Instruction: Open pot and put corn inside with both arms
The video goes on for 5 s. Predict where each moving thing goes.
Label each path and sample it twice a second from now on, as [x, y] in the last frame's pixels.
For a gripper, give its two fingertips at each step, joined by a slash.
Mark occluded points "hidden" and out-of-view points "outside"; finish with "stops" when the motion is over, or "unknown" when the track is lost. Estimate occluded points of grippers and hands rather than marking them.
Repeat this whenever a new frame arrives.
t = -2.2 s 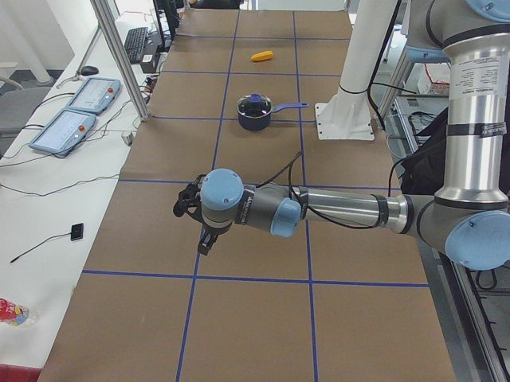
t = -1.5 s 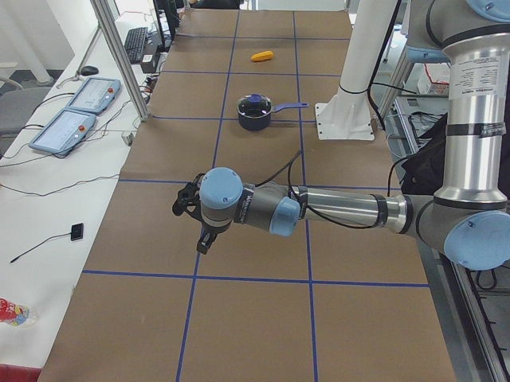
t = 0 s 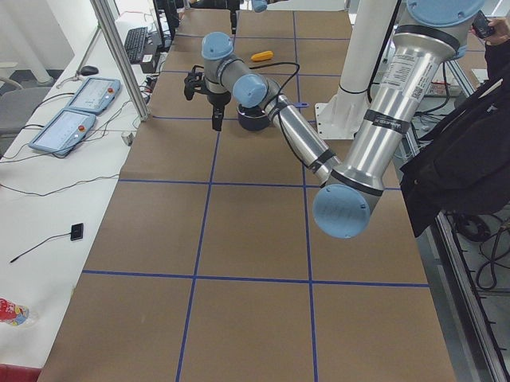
robot's left gripper: [219, 129]/[222, 109] [235, 107]/[235, 90] [240, 96]/[239, 80] [245, 95]/[244, 81] [248, 96]/[247, 82] [248, 101]/[247, 87] [246, 104]/[245, 91] [247, 103]/[246, 90] [247, 104]/[246, 91] stops
robot's right gripper: [234, 34]/[233, 29] [252, 41]/[250, 36] [258, 47]/[256, 41] [261, 53]/[258, 46] [264, 56]/[261, 49] [265, 57]/[262, 50] [265, 58]/[262, 51] [265, 59]/[263, 54] [265, 59]/[263, 55] [262, 58]/[260, 54] [257, 55]/[256, 52]

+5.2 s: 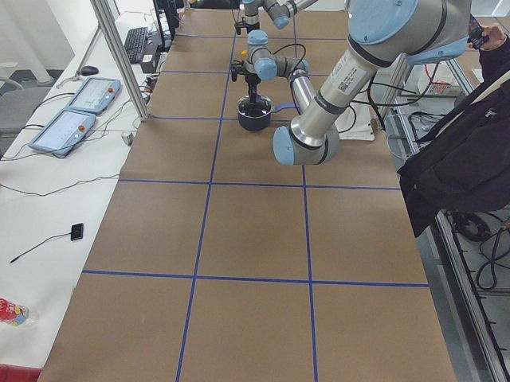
glass lid with blue knob: [254, 105] [254, 105] [255, 104] [256, 103] [252, 109] [248, 116] [241, 141] [234, 166] [229, 187] [230, 202] [231, 217]
yellow corn cob: [253, 54] [253, 54] [252, 54] [252, 54] [248, 56] [245, 58] [244, 66] [244, 73] [244, 80] [246, 84] [248, 89]
robot's left gripper: [251, 107]/[250, 95] [251, 107]/[251, 97] [251, 107]/[251, 98] [253, 105]/[253, 96] [251, 106]/[252, 97] [243, 116]/[246, 107] [235, 134]/[239, 125] [227, 163]/[233, 153] [221, 191]/[228, 180] [223, 209]/[231, 198] [222, 221]/[230, 210]
robot's right gripper: [256, 55]/[255, 52] [256, 55]/[254, 52] [255, 55]/[254, 52] [255, 55]/[254, 52] [253, 56]/[252, 52] [247, 59]/[247, 56] [246, 69]/[246, 66] [245, 77]/[246, 74] [247, 85]/[248, 81] [248, 90]/[249, 86] [249, 93]/[250, 89]

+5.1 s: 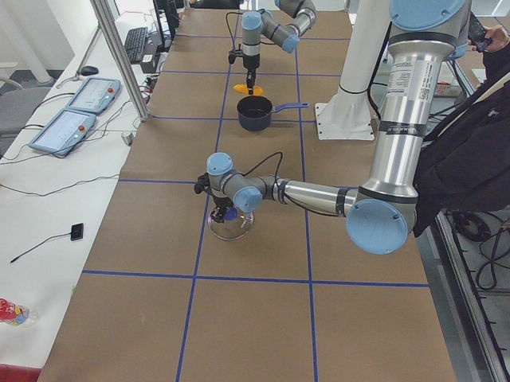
yellow corn cob: [248, 89] [250, 93] [252, 98] [253, 102] [256, 115] stops
robot's left gripper: [222, 222]/[230, 210] [219, 220]/[231, 203] [212, 208]/[223, 188] [215, 192]/[225, 173] [214, 190]/[225, 171] [205, 199]/[217, 178] [192, 219]/[207, 197] [181, 247]/[197, 221] [164, 261]/[181, 234] [164, 270]/[181, 241] [164, 268]/[181, 239]
robot's right gripper: [249, 94]/[250, 90] [251, 96]/[252, 92] [253, 102]/[254, 97] [255, 106]/[256, 101] [249, 103]/[252, 93] [226, 75]/[228, 67] [216, 39]/[216, 32] [221, 17]/[222, 11] [229, 5]/outside [239, 6]/[240, 0] [240, 6]/[240, 0]

